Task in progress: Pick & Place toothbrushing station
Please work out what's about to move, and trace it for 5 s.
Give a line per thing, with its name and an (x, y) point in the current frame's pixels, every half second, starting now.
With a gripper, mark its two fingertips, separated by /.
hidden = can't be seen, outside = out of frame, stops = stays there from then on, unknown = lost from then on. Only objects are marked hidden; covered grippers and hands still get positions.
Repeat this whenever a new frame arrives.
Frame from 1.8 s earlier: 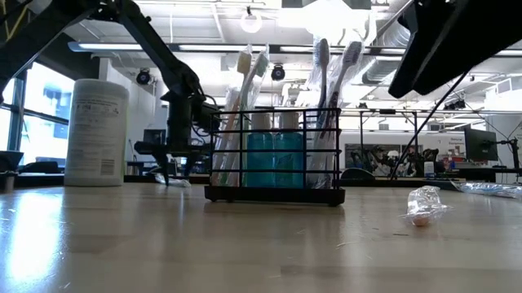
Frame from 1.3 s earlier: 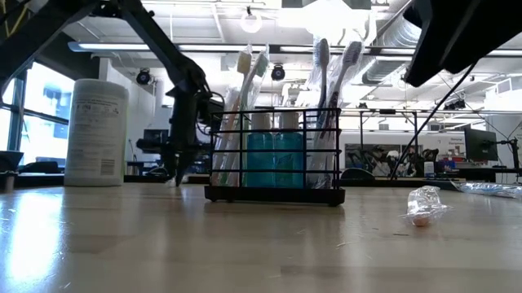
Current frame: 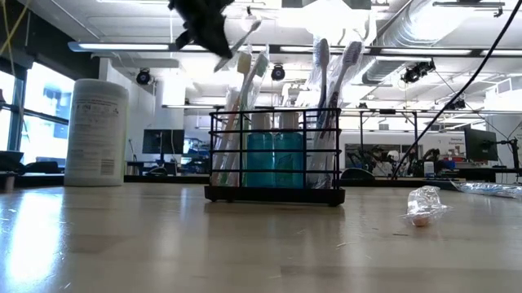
wrapped green toothbrush: (238, 46) hidden hidden hidden hidden hidden hidden (338, 14) (332, 51) (316, 72) (315, 85)
robot's left gripper: (228, 60)/(229, 59) outside outside outside outside outside outside outside outside outside outside
robot's right gripper: outside outside outside outside outside outside outside outside (312, 23)/(313, 24) (299, 44)/(300, 45) (294, 70)/(295, 71)

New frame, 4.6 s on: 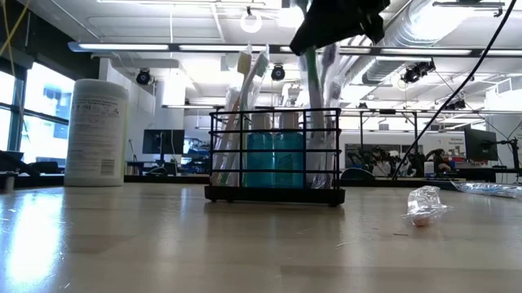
wrapped green toothbrush: (313, 77) (316, 87) (318, 97) (327, 99) (331, 100) stops
robot's right gripper: (296, 51)/(297, 52) (292, 75)/(294, 76) (288, 79)/(297, 84) (285, 54)/(302, 71) outside/(318, 4) (477, 48)/(477, 66) (451, 102)/(468, 96) (467, 145)/(490, 140) (481, 170)/(502, 159) (487, 193)/(508, 181) (497, 201)/(516, 189)

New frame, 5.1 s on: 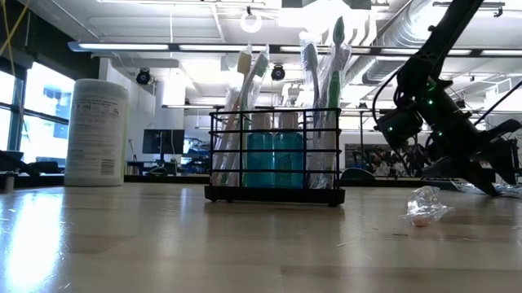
wrapped blue toothbrush: (491, 190) (491, 190) (491, 190) (494, 190) (495, 191) (492, 192) (470, 185) (444, 177) (418, 168) (406, 87) hidden
robot's left gripper: outside outside outside outside outside outside outside outside (203, 12)/outside (201, 9)/outside outside
robot's right gripper: (496, 201)/(515, 190) (499, 201)/(513, 192) (498, 201)/(511, 192) (502, 201)/(513, 191) (477, 201)/(489, 195) (476, 201)/(487, 195) (485, 205)/(493, 198) (484, 204)/(485, 203) (416, 168)/(417, 168) (403, 93)/(403, 93) outside

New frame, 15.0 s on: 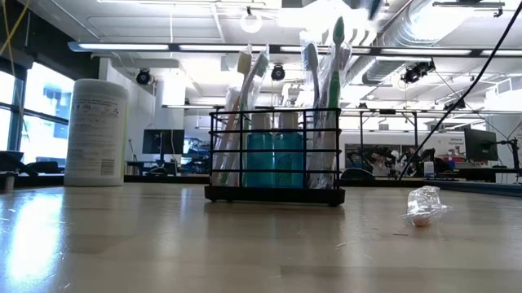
wrapped blue toothbrush: (376, 2) (387, 9) (350, 32) (331, 63) (328, 88) (325, 105) (325, 105) stops
wrapped purple toothbrush: (325, 113) (325, 113) (321, 113) (316, 114) (315, 114) (314, 114) (313, 112) (313, 108) (316, 110) stops
robot's right gripper: outside outside outside (322, 38)/(323, 39) (314, 75)/(314, 76) (310, 98)/(310, 99) (310, 100)/(313, 104) (313, 82)/(320, 93) (322, 71)/(327, 82) (343, 40)/(347, 54) (433, 56)/(405, 68)

